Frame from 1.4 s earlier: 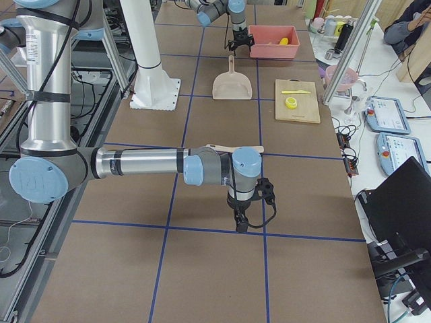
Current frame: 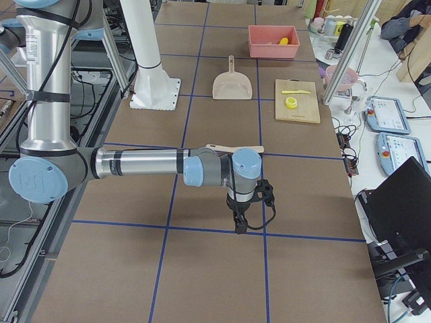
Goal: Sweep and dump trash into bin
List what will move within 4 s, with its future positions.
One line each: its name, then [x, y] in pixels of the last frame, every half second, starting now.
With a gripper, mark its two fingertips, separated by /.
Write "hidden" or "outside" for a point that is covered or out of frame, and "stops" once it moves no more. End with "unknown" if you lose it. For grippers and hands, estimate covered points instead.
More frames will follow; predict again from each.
robot's left gripper: outside/[258, 6] outside outside outside outside stops

